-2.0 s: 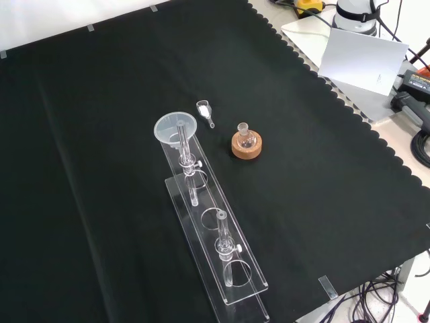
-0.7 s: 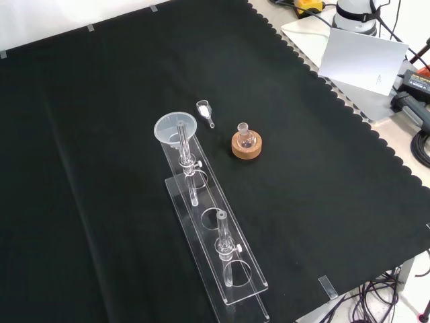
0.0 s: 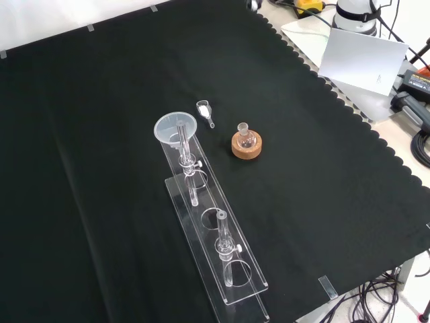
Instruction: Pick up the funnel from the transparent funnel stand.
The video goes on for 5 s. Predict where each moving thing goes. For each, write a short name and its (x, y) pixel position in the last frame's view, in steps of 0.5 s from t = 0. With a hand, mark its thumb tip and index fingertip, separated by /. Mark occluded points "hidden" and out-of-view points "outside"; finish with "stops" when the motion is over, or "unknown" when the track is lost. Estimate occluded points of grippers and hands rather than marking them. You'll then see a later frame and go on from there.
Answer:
white five-fingered robot hand: (254, 10)/(168, 0) (247, 52)/(162, 38) (238, 75)/(154, 60) (229, 88)/(146, 76) (224, 100)/(141, 90) (218, 112)/(136, 105) (220, 121)/(140, 117) (224, 126)/(144, 125) (221, 132)/(143, 133) (217, 138)/(141, 139) (219, 140)/(144, 143)

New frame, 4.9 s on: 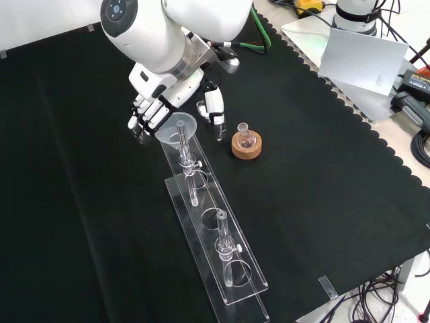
white five-fingered robot hand: (219, 140)/(144, 143) (217, 139)/(142, 143) (216, 139)/(142, 143) (218, 139)/(143, 143) (217, 141)/(144, 145) (215, 141)/(144, 144) (214, 141)/(145, 144) (212, 141)/(145, 143) (210, 141)/(145, 143) (210, 146)/(146, 148) (208, 148)/(146, 150)

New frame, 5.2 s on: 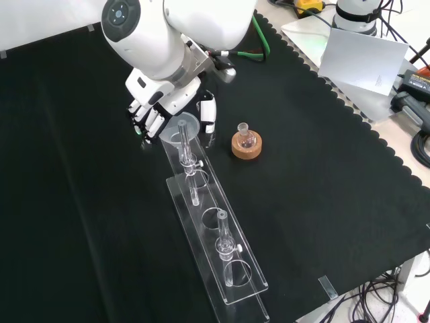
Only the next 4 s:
translucent plastic funnel: (179, 132) (178, 132) (177, 131) (176, 132) (175, 128) (173, 123) (171, 115) (168, 103) (166, 96)
white five-fingered robot hand: (208, 147)/(146, 149) (207, 144)/(146, 147) (204, 143)/(142, 145) (206, 141)/(146, 144) (203, 138)/(144, 138) (201, 135)/(142, 133) (199, 127)/(139, 123) (196, 115)/(135, 110) (194, 108)/(132, 102)

